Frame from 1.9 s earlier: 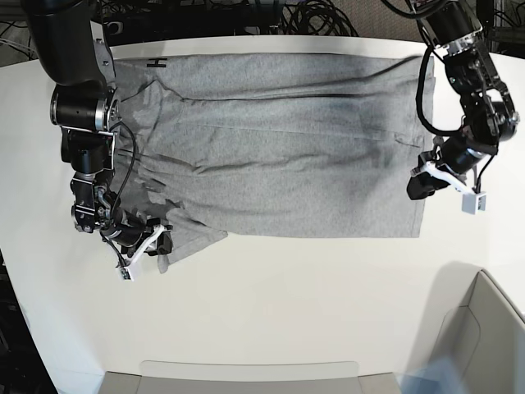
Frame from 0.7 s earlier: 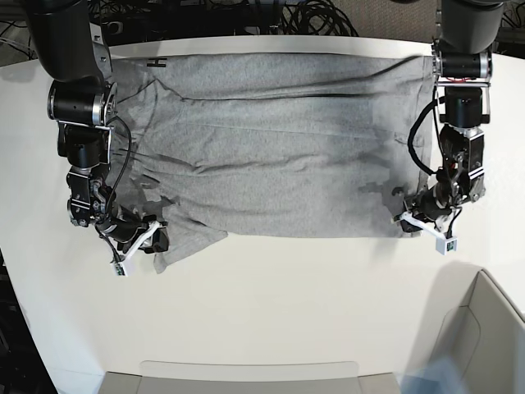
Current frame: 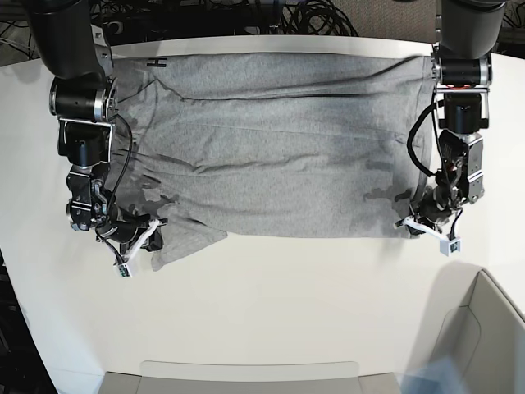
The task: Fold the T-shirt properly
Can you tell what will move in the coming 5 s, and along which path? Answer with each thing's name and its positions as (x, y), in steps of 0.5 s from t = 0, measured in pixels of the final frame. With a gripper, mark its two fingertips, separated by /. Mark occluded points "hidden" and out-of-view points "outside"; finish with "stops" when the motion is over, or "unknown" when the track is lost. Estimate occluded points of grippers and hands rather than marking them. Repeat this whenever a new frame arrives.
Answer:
grey T-shirt with black lettering: (267, 149) (265, 158) (263, 165) (261, 161) (257, 149) (254, 138) (255, 133) stops
robot's left gripper: (407, 226)/(407, 226) (424, 246)/(423, 246) (423, 252)/(423, 253) (425, 233)/(425, 233) (439, 224)/(439, 224) (433, 191)/(432, 191) (429, 177)/(429, 177) (437, 162)/(436, 162) (432, 134)/(431, 134) (430, 126)/(421, 126) (433, 146)/(422, 147)
robot's right gripper: (156, 243)/(155, 243) (147, 286)/(146, 286) (140, 286)/(139, 286) (148, 245)/(147, 245) (112, 221)/(110, 221) (114, 180)/(112, 180) (120, 149)/(119, 150) (105, 145)/(104, 146) (108, 128)/(107, 128) (111, 125)/(110, 126) (114, 124)/(112, 125)

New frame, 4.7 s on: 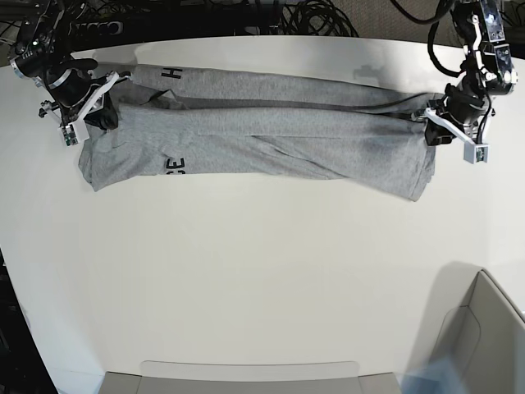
robot's left gripper: (432, 136)/(423, 135) (422, 144)/(411, 144) (438, 143)/(427, 144) (420, 137)/(410, 137) (394, 131)/(393, 131) (434, 136)/(434, 136) (435, 142)/(434, 142) (440, 147)/(433, 146) (446, 155)/(439, 157) (434, 147)/(422, 147) (437, 141)/(426, 142)
robot's right gripper: (110, 126)/(109, 126) (113, 122)/(112, 122) (110, 122)/(109, 122) (110, 122)/(108, 122) (109, 120)/(108, 120) (109, 122)/(107, 122) (109, 122)/(107, 123) (109, 122)/(107, 122) (110, 121)/(109, 122) (119, 118)/(118, 119) (120, 117)/(119, 117)

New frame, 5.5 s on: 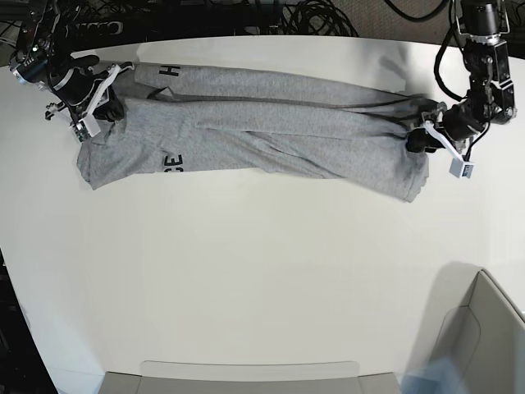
grey T-shirt with black lettering: (254, 129) (253, 129) (257, 131) (253, 128) (250, 125) (243, 123) (234, 123) (225, 122) (221, 121) stops
robot's left gripper: (419, 140)/(408, 138) (408, 131)/(403, 130) (427, 144)/(425, 144) (436, 152)/(433, 151) (396, 147)/(394, 146) (339, 129)/(336, 128) (292, 114)/(289, 113) (276, 122)/(273, 121) (259, 121)/(256, 119) (255, 124)/(245, 122) (295, 144)/(295, 144)
robot's right gripper: (117, 117)/(116, 117) (117, 117)/(116, 117) (117, 116)/(115, 117) (118, 116)/(117, 116) (119, 116)/(118, 116) (125, 116)/(124, 116) stops

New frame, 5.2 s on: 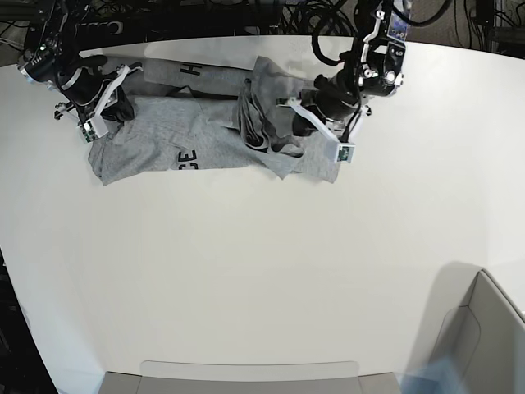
grey T-shirt with black lettering: (219, 121) (219, 120) (219, 120) (219, 120) (219, 120) (221, 119) (222, 119) (229, 123) (226, 124) (190, 130) (211, 131)
robot's left gripper: (289, 128)/(289, 128) (250, 138)/(249, 138) (232, 138)/(231, 137) (239, 131)/(239, 131) (239, 130)/(238, 130) (240, 124)/(239, 124) (240, 120)/(240, 119) (240, 119)/(240, 119) (241, 116)/(241, 116) (271, 125)/(271, 125) (339, 110)/(338, 110)
robot's right gripper: (128, 117)/(127, 118) (111, 133)/(104, 135) (108, 138)/(98, 141) (101, 113)/(88, 114) (101, 117)/(89, 117) (103, 122)/(93, 119) (129, 117)/(120, 117) (142, 129)/(131, 129) (127, 135)/(124, 135) (92, 147)/(88, 148) (139, 161)/(135, 163)

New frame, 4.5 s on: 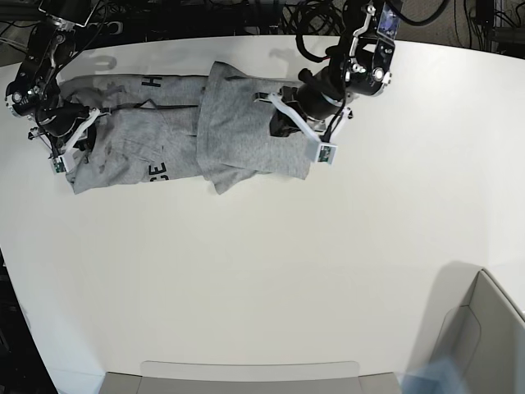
grey T-shirt with black lettering: (190, 130) (211, 131) (231, 132) (246, 137) (256, 138) (257, 136) (257, 136) stops
robot's left gripper: (271, 125)/(271, 125) (339, 110)/(338, 110) (362, 116)/(362, 116) (362, 114)/(362, 114) (363, 114)/(362, 114) (363, 115)/(363, 115) (363, 114)/(363, 114) (363, 113)/(362, 113) (363, 113)/(363, 113) (382, 113)/(382, 113) (450, 99)/(449, 99)
robot's right gripper: (92, 147)/(88, 148) (139, 161)/(135, 163) (225, 160)/(221, 163) (281, 154)/(278, 158) (315, 127)/(306, 142) (295, 153)/(282, 167) (241, 138)/(228, 149) (250, 126)/(249, 127) (308, 88)/(307, 89) (304, 78)/(304, 79) (325, 61)/(325, 62)

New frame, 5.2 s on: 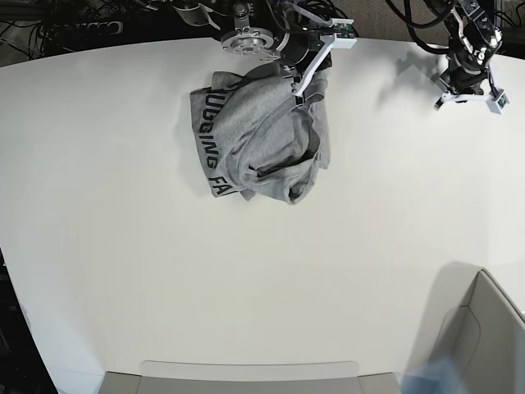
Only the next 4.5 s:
robot's left gripper: (450, 100)/(450, 100) (446, 105)/(445, 105) (444, 105)/(444, 105) (436, 103)/(436, 103) (435, 108)/(435, 108) (435, 108)/(435, 108) (435, 108)/(435, 108) (422, 120)/(421, 120) (327, 148)/(326, 148) (282, 101)/(282, 101)
robot's right gripper: (325, 58)/(325, 60) (332, 39)/(335, 58) (302, 126)/(294, 148) (268, 173)/(253, 191) (288, 179)/(275, 196) (314, 189)/(313, 190) (329, 197)/(328, 198) (331, 212)/(323, 225) (177, 187)/(177, 187) (144, 139)/(144, 139)

